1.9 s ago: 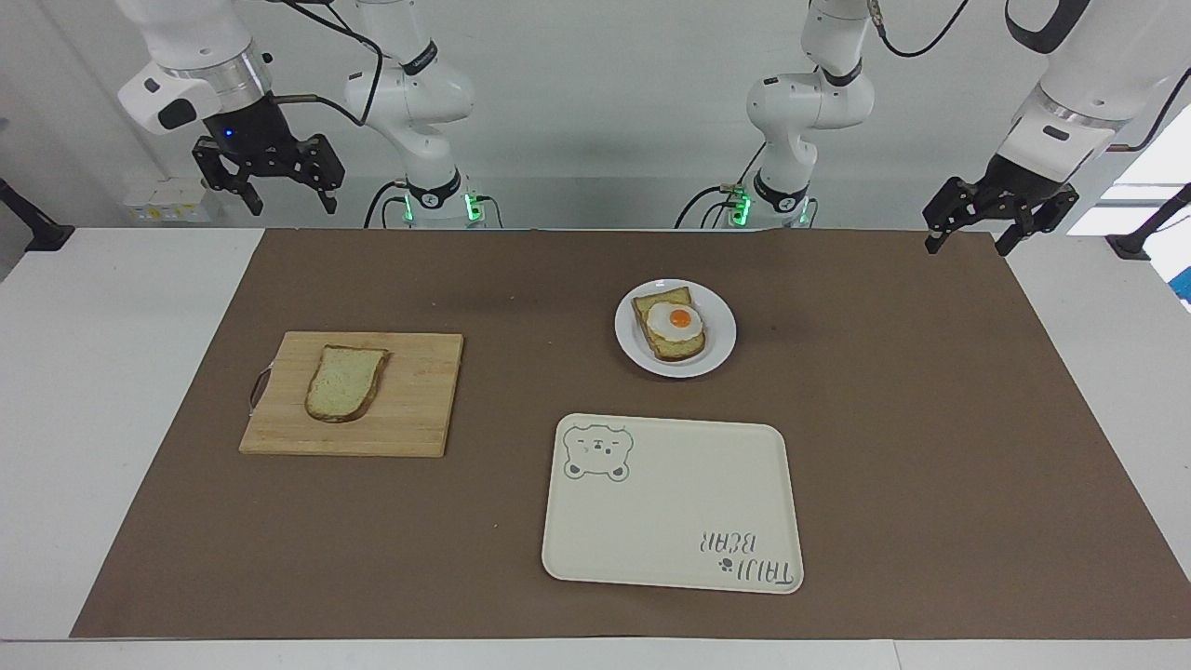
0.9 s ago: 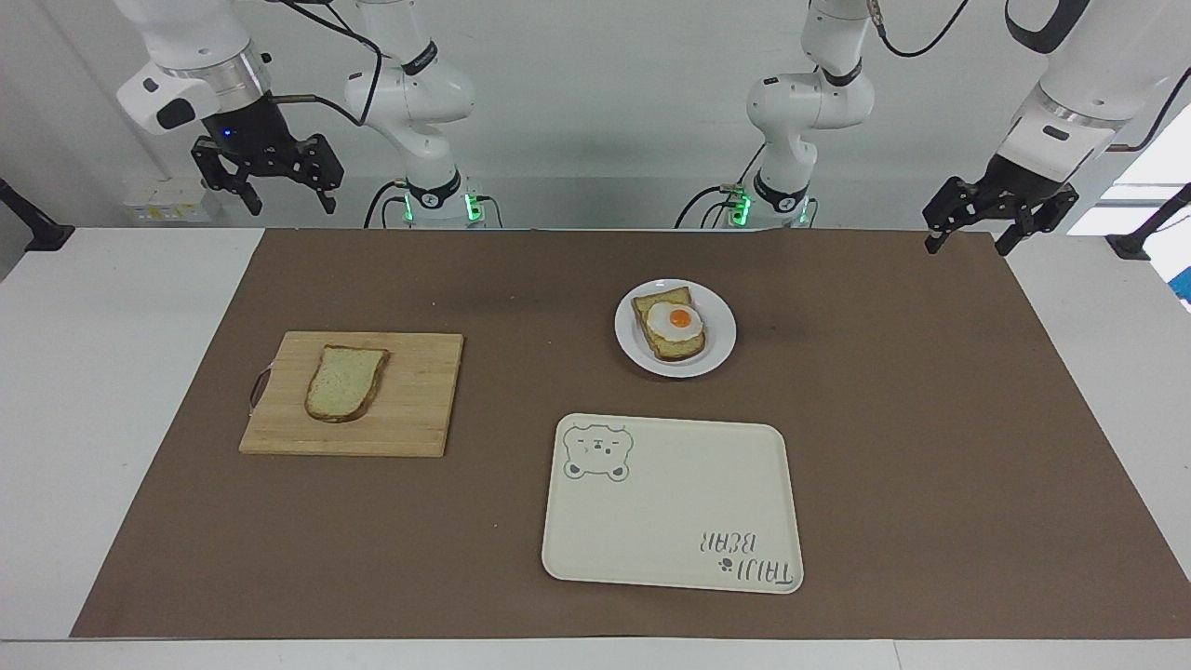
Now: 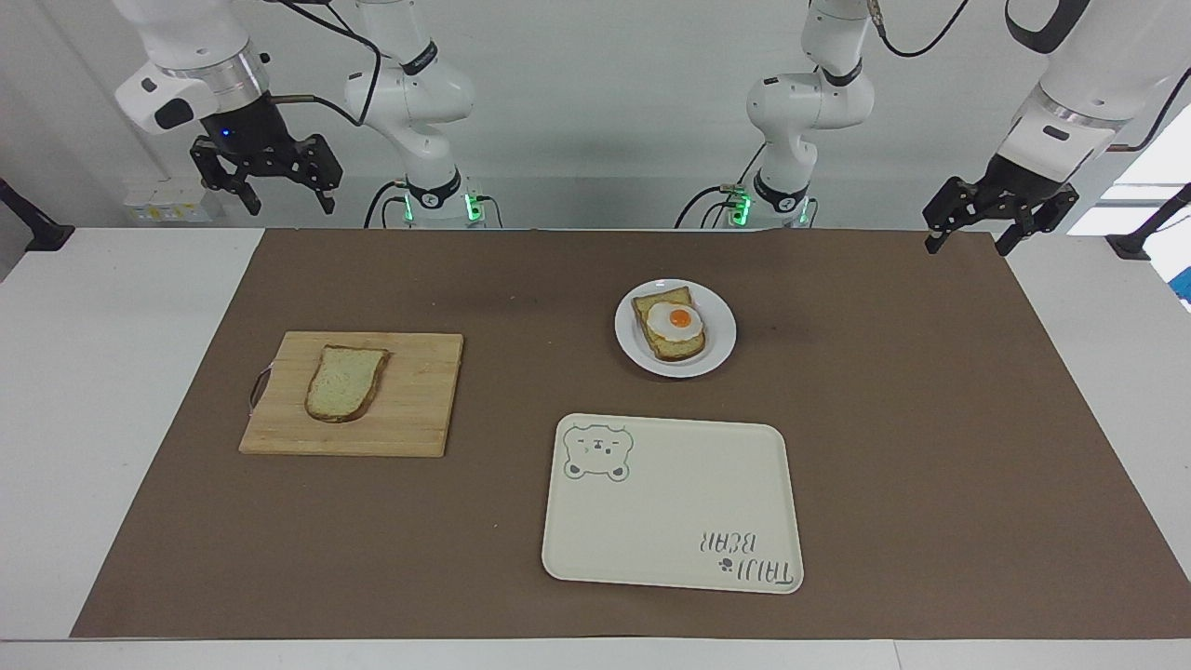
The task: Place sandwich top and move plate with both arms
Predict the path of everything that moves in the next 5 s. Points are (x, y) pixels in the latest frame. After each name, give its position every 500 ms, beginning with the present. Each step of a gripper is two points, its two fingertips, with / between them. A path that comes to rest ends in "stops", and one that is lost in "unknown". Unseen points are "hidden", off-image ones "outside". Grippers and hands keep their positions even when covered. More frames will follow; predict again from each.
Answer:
robot's right gripper: (258, 210)/(327, 209) (259, 210)/(328, 210) (261, 215)/(330, 215) (261, 218)/(329, 216) (256, 220)/(324, 219) (243, 234)/(313, 229) (251, 287)/(316, 280) (258, 355)/(316, 351) (274, 395)/(327, 390) (285, 394)/(334, 390) (293, 395)/(336, 392)

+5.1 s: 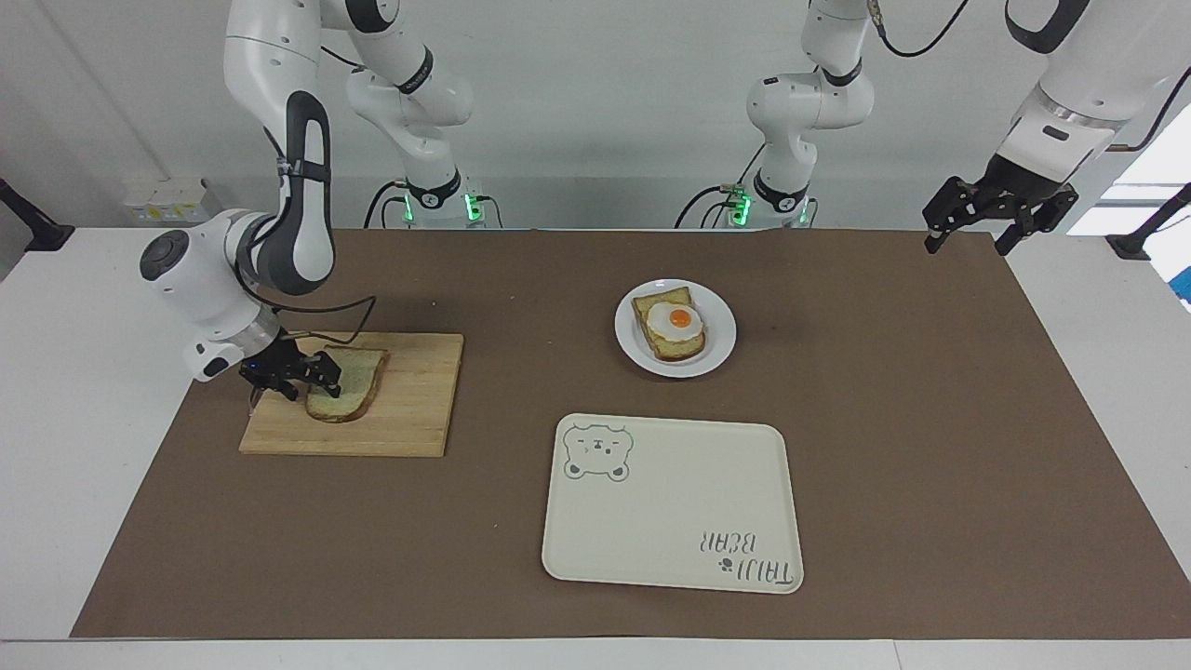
plain bread slice: (346, 381) (346, 383) (346, 384) (345, 385) (341, 379) (353, 353) (416, 339) (488, 330) (549, 320) (598, 308) (642, 293)
robot's right gripper: (295, 397)/(336, 394) (314, 400)/(327, 399) (317, 400)/(325, 399) (317, 400)/(324, 400) (311, 398)/(318, 397) (319, 369)/(327, 367) (387, 353)/(394, 352) (465, 345)/(473, 344) (527, 335)/(535, 334) (574, 322)/(582, 320) (616, 305)/(624, 302)

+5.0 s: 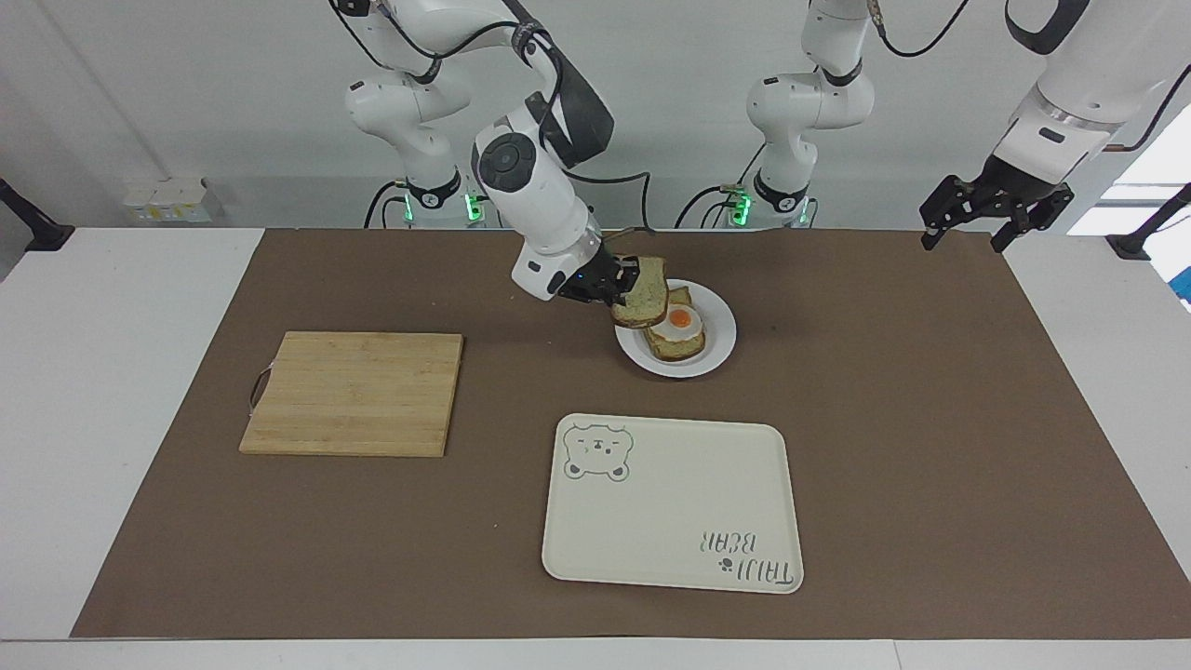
plain bread slice: (638, 292) (683, 304) (684, 312) (680, 315) (677, 316) (676, 315) stops
robot's left gripper: (930, 244)/(995, 245) (930, 244)/(995, 245) (929, 244)/(994, 245) (918, 240)/(982, 243) (867, 246)/(922, 255) (816, 275)/(862, 291) (761, 310)/(791, 325) (725, 316)/(745, 328) (710, 315)/(728, 326) (706, 326)/(709, 328) (708, 328)/(711, 330)
robot's right gripper: (613, 305)/(621, 303) (660, 317)/(667, 315) (663, 323)/(670, 321) (658, 327)/(665, 326) (650, 331)/(665, 328) (621, 341)/(669, 331) (543, 351)/(596, 345) (473, 343)/(531, 341) (391, 311)/(452, 311) (349, 282)/(414, 283) (298, 248)/(366, 254)

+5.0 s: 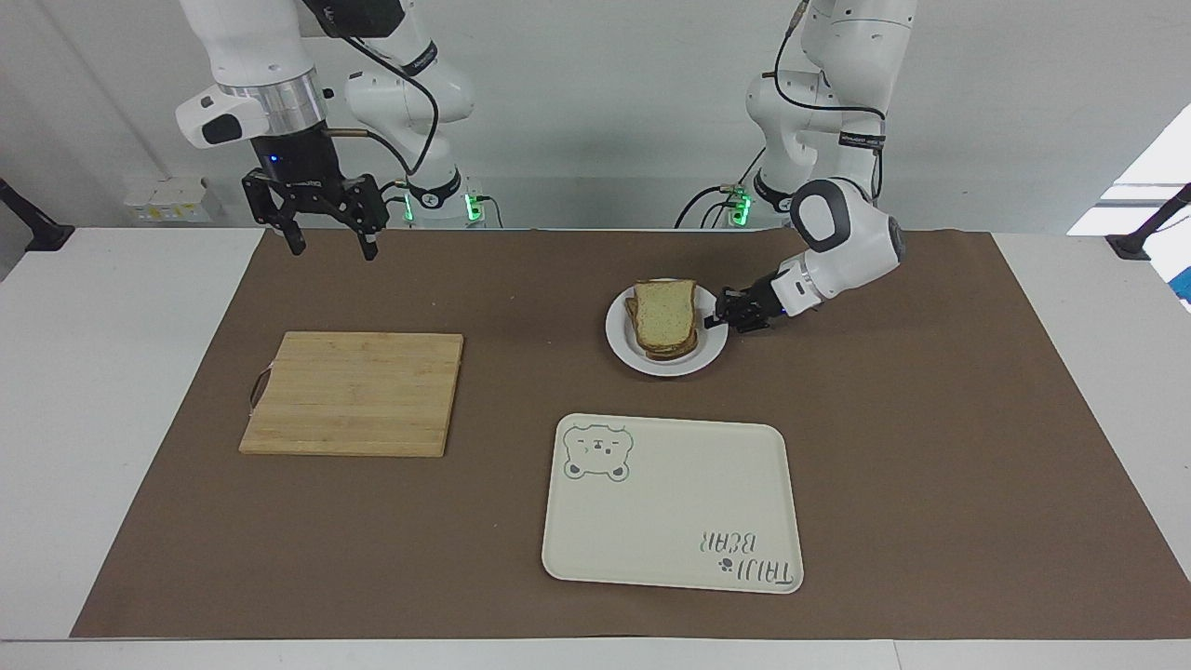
plain bread slice: (666, 314) (679, 339) (685, 353) (687, 390) (666, 433) (667, 464) (663, 476) stops
white round plate: (666, 328) (683, 350) (691, 367) (693, 405) (674, 448) (673, 477) (670, 489) stops
toast with fried egg: (661, 324) (677, 348) (683, 363) (683, 401) (664, 444) (664, 473) (662, 485) stops
robot's left gripper: (707, 327)/(710, 329) (726, 344)/(728, 345) (735, 356)/(737, 358) (740, 390)/(742, 391) (723, 432)/(725, 434) (721, 460)/(723, 461) (720, 472)/(723, 473) (746, 466)/(774, 474) (837, 407)/(882, 414) (911, 335)/(975, 338) (939, 243)/(1008, 244)
robot's right gripper: (302, 251)/(370, 256) (261, 223)/(327, 232) (255, 215)/(321, 225) (280, 229)/(346, 235) stops

